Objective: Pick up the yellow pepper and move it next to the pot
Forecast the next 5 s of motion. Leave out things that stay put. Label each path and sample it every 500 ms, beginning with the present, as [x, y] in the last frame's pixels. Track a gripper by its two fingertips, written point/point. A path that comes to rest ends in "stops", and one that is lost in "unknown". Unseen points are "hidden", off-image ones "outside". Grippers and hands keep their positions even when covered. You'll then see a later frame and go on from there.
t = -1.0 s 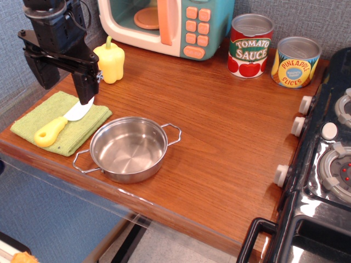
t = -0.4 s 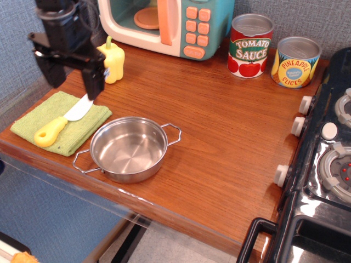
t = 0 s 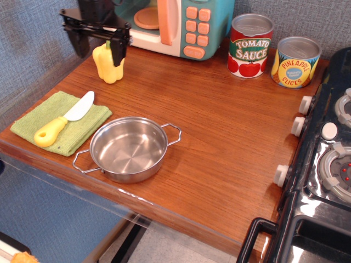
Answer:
yellow bell pepper: [109, 62] [108, 62] [106, 61] [116, 25] [153, 62] [182, 135] [195, 166] [196, 181] [195, 181] [203, 181] [203, 181]
black robot gripper: [82, 56]/[117, 65] [87, 52]/[120, 60] [86, 55]/[119, 63] [93, 17]/[129, 24] [126, 46]/[161, 63] [160, 114]/[191, 148] [176, 145]/[205, 184] [178, 160]/[205, 198] [174, 158]/[201, 196] [168, 118]/[201, 151] [144, 108]/[184, 134]

